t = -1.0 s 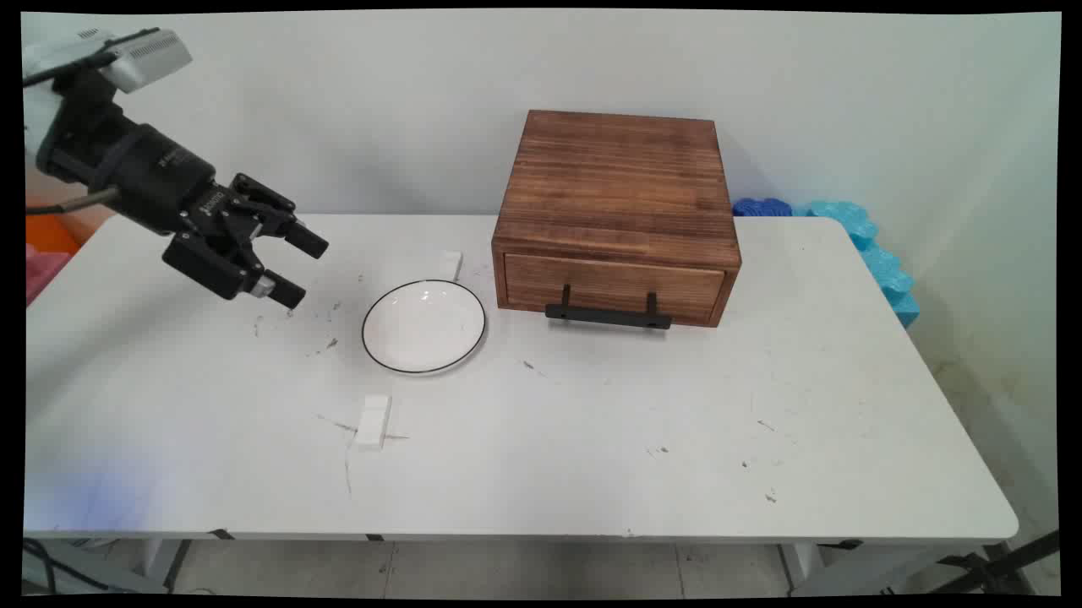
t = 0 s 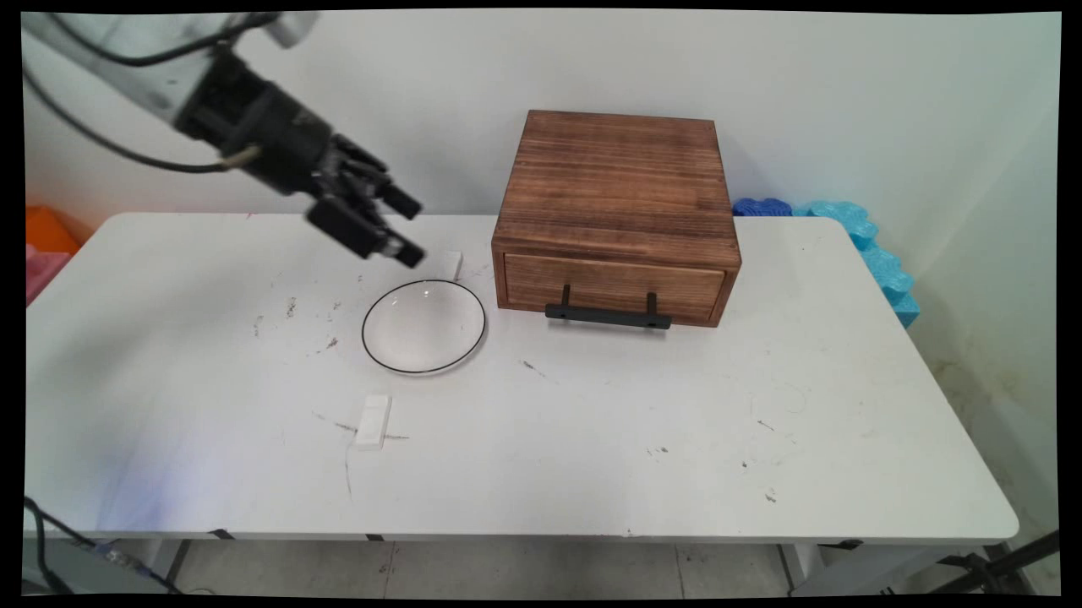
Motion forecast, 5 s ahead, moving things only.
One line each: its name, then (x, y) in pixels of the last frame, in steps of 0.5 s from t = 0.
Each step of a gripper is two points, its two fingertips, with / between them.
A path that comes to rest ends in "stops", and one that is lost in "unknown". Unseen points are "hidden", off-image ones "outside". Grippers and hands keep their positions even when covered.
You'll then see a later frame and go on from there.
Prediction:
wooden drawer with black handle: (610, 287) (610, 287) (610, 287) (610, 287) (610, 287) (610, 287) (610, 287) (612, 292) (612, 300) (612, 309) (612, 320)
black two-finger gripper: (418, 211)/(419, 260) (497, 230)/(503, 280) (576, 248)/(587, 299) (589, 275)/(599, 326) (602, 302)/(610, 353) (605, 315)/(612, 367) (605, 321)/(612, 377) (607, 330)/(614, 389) (606, 345)/(615, 406) (603, 365)/(611, 428) (597, 386)/(603, 453)

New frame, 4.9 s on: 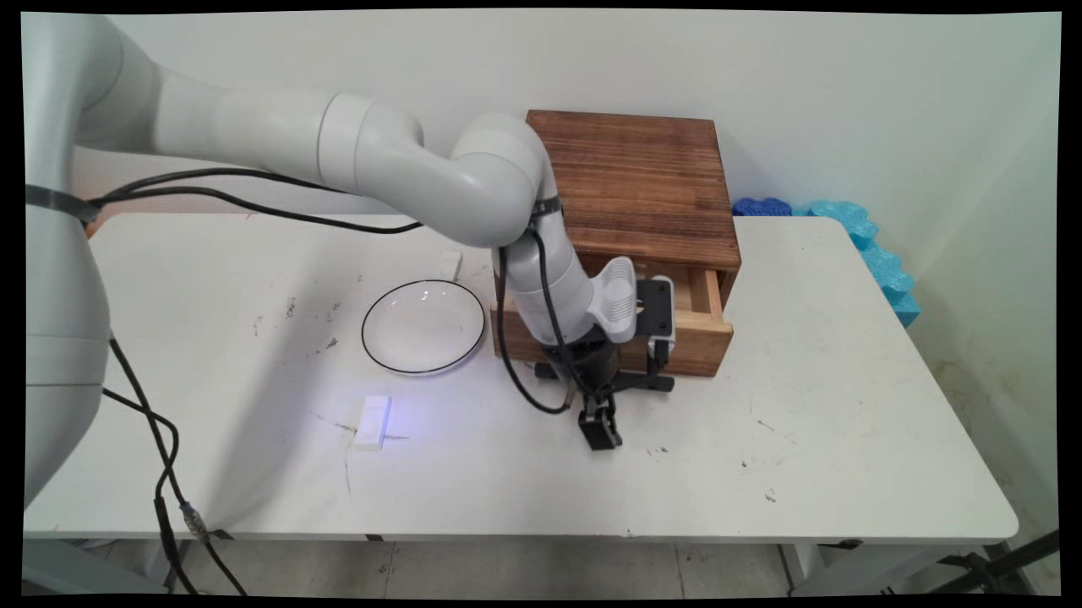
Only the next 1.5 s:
wooden drawer with black handle: (612, 317) (611, 328) (610, 341) (610, 357)
black two-finger gripper: (598, 380)/(605, 446) (593, 404)/(598, 474) (588, 433)/(593, 507) (585, 467)/(589, 546)

